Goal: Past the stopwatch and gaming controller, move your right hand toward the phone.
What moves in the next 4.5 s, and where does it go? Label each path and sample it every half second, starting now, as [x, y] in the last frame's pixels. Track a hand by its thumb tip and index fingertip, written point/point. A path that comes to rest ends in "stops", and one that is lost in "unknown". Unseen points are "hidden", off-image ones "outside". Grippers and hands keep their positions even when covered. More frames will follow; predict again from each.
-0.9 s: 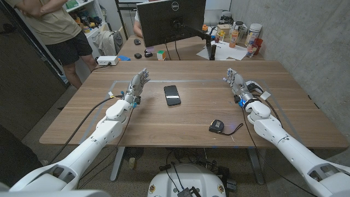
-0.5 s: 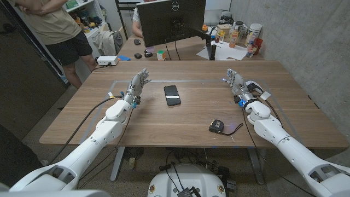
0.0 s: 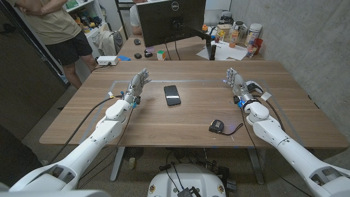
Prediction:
right robot hand: [224, 81]/[228, 70] [218, 81]/[220, 68] [212, 80]/[212, 67] [203, 80]/[204, 67] [190, 79]/[193, 68] [177, 78]/[182, 69] [169, 81]/[174, 71] [164, 88]/[167, 76] [162, 94]/[164, 82] [160, 99]/[162, 87]

